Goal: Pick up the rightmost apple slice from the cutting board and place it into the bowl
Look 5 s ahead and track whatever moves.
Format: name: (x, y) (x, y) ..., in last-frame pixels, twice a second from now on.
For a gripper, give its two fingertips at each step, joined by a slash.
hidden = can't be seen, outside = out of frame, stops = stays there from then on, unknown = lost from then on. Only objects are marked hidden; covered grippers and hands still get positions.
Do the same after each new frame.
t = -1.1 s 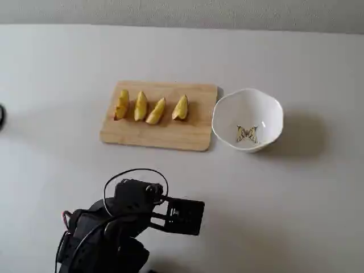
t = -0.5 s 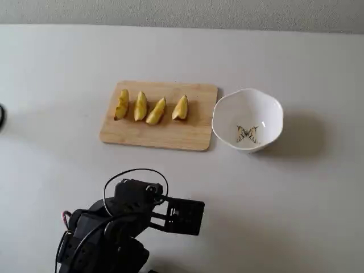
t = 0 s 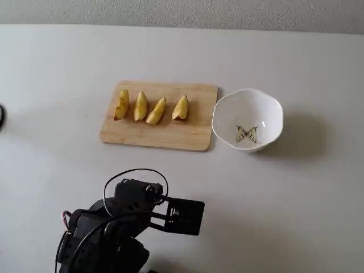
red-skinned apple slice: (180, 108) (180, 108) (180, 108) (180, 108) (180, 108) hidden (180, 108) (182, 109) (183, 109) (182, 103) (216, 94)
black robot gripper: (159, 188)/(155, 191) (161, 186)/(155, 190) (157, 181)/(148, 184) (165, 153)/(151, 150) (191, 116)/(172, 108) (203, 122)/(178, 111) (202, 123)/(177, 112) (198, 121)/(176, 112) (192, 117)/(176, 111) (189, 110)/(175, 103) (221, 101)/(210, 93)

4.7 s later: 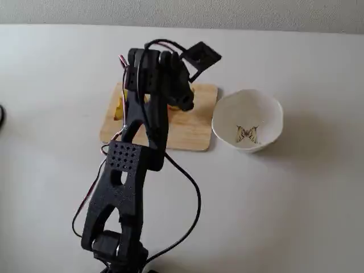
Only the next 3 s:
red-skinned apple slice: (181, 98) (233, 92) (250, 135) (246, 134) stops
black robot gripper: (188, 106)/(175, 98) (238, 99)/(227, 91) (259, 108)/(236, 105) (148, 59)/(132, 61) (115, 127)/(109, 136) (154, 188)/(149, 191) (154, 187)/(149, 190)

